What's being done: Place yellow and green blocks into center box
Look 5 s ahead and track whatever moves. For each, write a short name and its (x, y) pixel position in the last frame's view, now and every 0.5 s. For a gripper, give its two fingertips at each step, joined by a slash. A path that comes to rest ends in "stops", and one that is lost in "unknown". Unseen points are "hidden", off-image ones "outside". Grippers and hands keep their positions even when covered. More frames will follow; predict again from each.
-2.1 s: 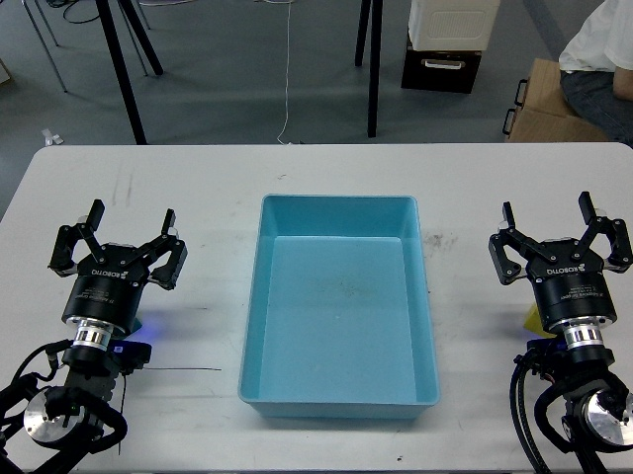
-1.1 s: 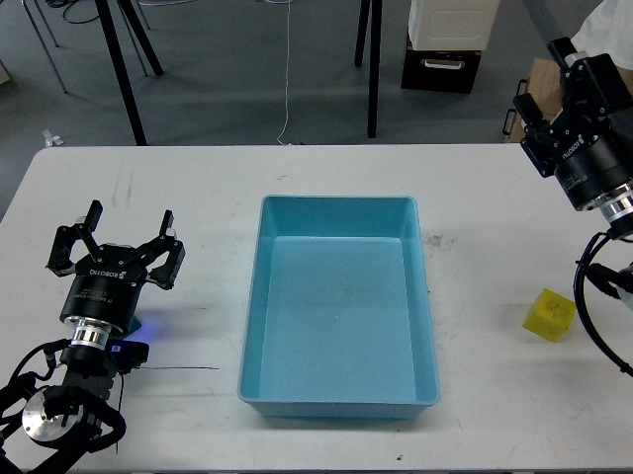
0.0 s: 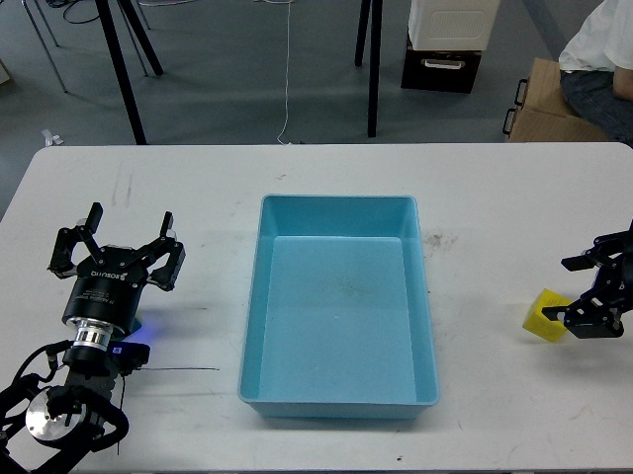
yellow block: (550, 315) (550, 315) (535, 274) (515, 218) (433, 157) (353, 262) (337, 288) (345, 295) stops
robot's left gripper: (107, 207)/(171, 216) (110, 207)/(175, 216) (108, 210)/(172, 219) (107, 210)/(171, 219) (107, 210)/(171, 219) (103, 205)/(168, 213) (103, 205)/(168, 214) (101, 203)/(166, 212) (41, 153)/(114, 178) outside/(21, 125) (10, 93)/outside
robot's right gripper: (544, 307)/(563, 263) (549, 326)/(566, 281) (551, 333)/(562, 305) (536, 299)/(537, 298) (426, 165)/(426, 165) (356, 260)/(356, 258) (341, 313)/(341, 263) (334, 289)/(342, 236) (207, 170)/(240, 130) outside outside

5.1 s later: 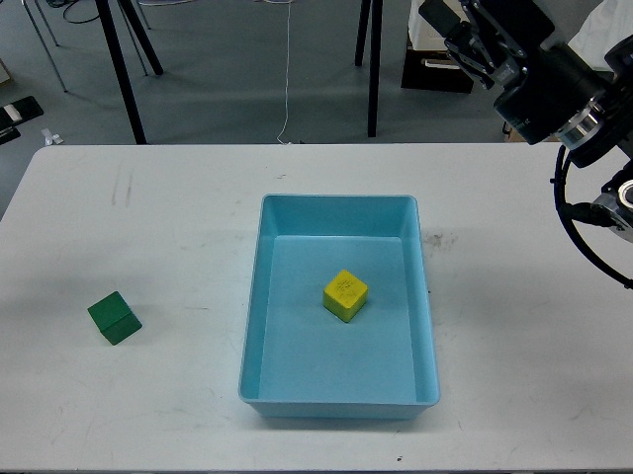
green block: (115, 317) (115, 317) (115, 317) (115, 317) (115, 303) (116, 285) (137, 228) (266, 199) (359, 240) (366, 258) (374, 266)
robot's left gripper: (46, 116)/(17, 131) (129, 255)/(92, 217) (125, 316)/(93, 277) (124, 324)/(92, 288) (128, 320)/(106, 296) (120, 306)/(116, 302) (130, 199)/(125, 193) (293, 182)/(289, 172) (370, 260)/(367, 247) (374, 267)/(369, 250) (381, 273)/(371, 243)
robot's right gripper: outside/(446, 8) (594, 27)/(562, 67) outside/(626, 83) outside/(626, 85) outside/(625, 87) outside/(631, 84) outside outside outside stops

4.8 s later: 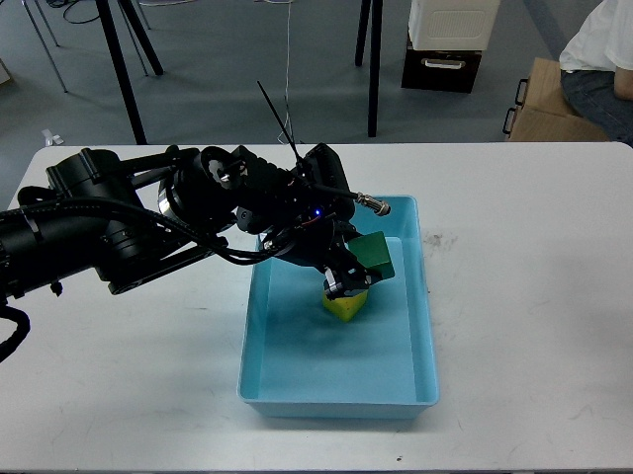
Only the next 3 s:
green block: (370, 259) (378, 274) (386, 289) (389, 294) stops
robot's left gripper: (378, 266)/(371, 245) (385, 283)/(372, 242) (377, 284)/(359, 231) (335, 89)/(304, 91) (129, 21)/(173, 71) (76, 150)/(148, 176) (133, 212)/(201, 231)
robot's right gripper: outside outside outside outside/(624, 68) (610, 29)/(534, 78) (588, 138)/(516, 162) (581, 179)/(511, 197)

